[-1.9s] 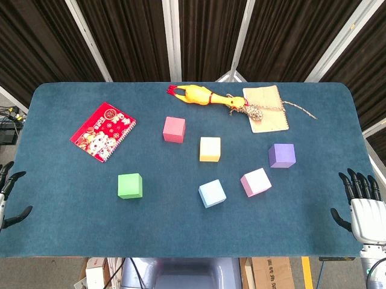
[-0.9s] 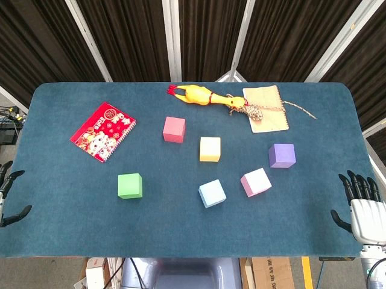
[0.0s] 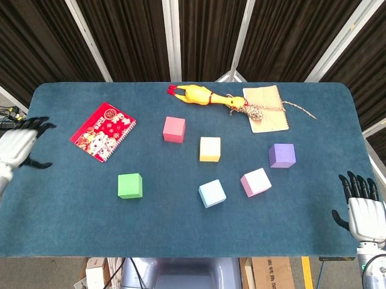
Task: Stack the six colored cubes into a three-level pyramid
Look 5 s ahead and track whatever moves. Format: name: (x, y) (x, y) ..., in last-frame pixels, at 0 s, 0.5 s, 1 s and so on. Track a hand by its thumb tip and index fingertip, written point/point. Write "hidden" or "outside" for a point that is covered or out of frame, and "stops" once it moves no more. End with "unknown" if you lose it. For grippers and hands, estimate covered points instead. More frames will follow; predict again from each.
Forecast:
red cube: (174, 129) (174, 129) (174, 129) (174, 129) (174, 129) (174, 130) (174, 131) (171, 131) (170, 132) (172, 131) (168, 137)
left robot hand: (52, 164)/(56, 126) (92, 131)/(98, 98) (123, 137)/(132, 105) (149, 141)/(157, 109) (163, 142)/(170, 109) (176, 146)/(183, 114) (178, 145)/(186, 114) (173, 145)/(181, 116) (172, 142)/(178, 117) (174, 140)/(181, 116) (168, 146)/(178, 123)
right robot hand: (334, 211)/(340, 175) (337, 208)/(344, 173) (343, 208)/(351, 174) (346, 208)/(355, 174) (349, 209)/(359, 175) (351, 210)/(362, 175) (352, 210)/(364, 176) (350, 209)/(362, 175) stops

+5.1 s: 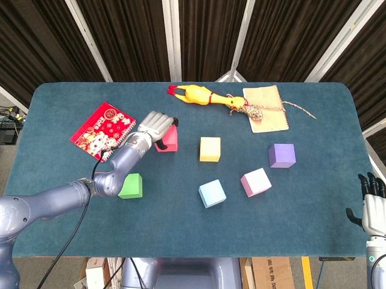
red cube: (166, 138) (174, 142) (185, 146) (188, 147) stops
left robot hand: (166, 148)/(177, 125) (173, 151)/(185, 129) (184, 155)/(195, 133) (188, 156)/(199, 134) (188, 156)/(199, 134) (189, 156)/(200, 134) (190, 157)/(201, 135) (190, 158)/(202, 135) (190, 158)/(202, 135) (189, 158)/(201, 134) (185, 159)/(200, 131)
right robot hand: (347, 209)/(359, 175) (349, 209)/(361, 175) (350, 209)/(363, 175) (352, 208)/(364, 175) (353, 208)/(366, 174) stops

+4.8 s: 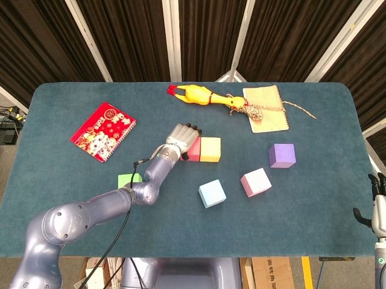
left robot hand: (188, 159)/(201, 132) (182, 160)/(198, 128) (145, 145)/(156, 106) (88, 162)/(86, 121) (37, 184)/(23, 144) (35, 181)/(21, 143) (31, 178)/(14, 140) (28, 176)/(9, 138) stops
right robot hand: (355, 209)/(369, 175) (353, 209)/(366, 175) (345, 209)/(356, 176) (328, 193)/(335, 158) (308, 172)/(309, 136) (293, 165)/(294, 132) (290, 167)/(290, 135) (286, 167)/(285, 138) (280, 165)/(280, 140) (278, 164)/(278, 141) (277, 163)/(278, 141)

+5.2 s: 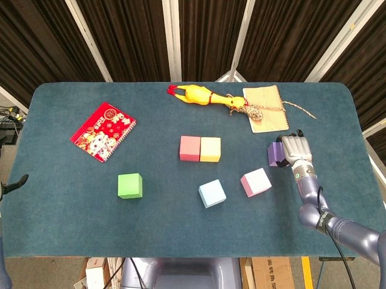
purple cube: (280, 154) (265, 149) (245, 148) (239, 148) (238, 149) (236, 150) (234, 150) (232, 149) stops
left robot hand: (28, 175)/(7, 137) (25, 174)/(2, 137) (19, 173)/(0, 136) (20, 173)/(0, 136) (21, 173)/(0, 136) (20, 172)/(0, 136) stops
right robot hand: (277, 163)/(277, 140) (262, 158)/(262, 135) (240, 157)/(241, 134) (234, 157)/(236, 134) (233, 158)/(235, 135) (231, 160)/(233, 136) (229, 159)/(231, 136) (227, 159)/(229, 136) stops

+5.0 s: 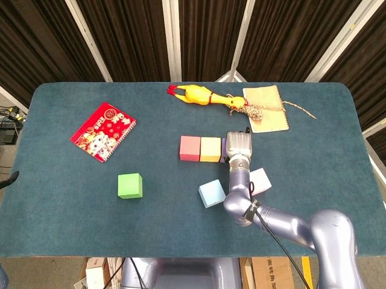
right robot hand: (226, 160)/(228, 136) (226, 160)/(228, 136) (226, 160)/(228, 135) (227, 161)/(228, 135) (231, 161)/(233, 133) (244, 160)/(246, 131) (255, 161)/(258, 131) (255, 164)/(257, 135) (252, 167)/(254, 138) (248, 170)/(250, 141) (246, 170)/(247, 142)

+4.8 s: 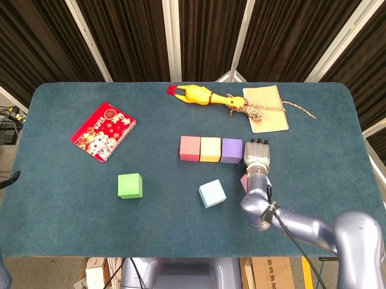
right robot hand: (247, 170)/(248, 142) (245, 170)/(245, 142) (242, 169)/(244, 141) (242, 169)/(244, 141) (240, 169)/(242, 142) (244, 167)/(248, 139) (251, 163)/(257, 134) (276, 159)/(280, 130) (287, 180)/(282, 149) (283, 200)/(272, 168) (275, 202)/(263, 171)

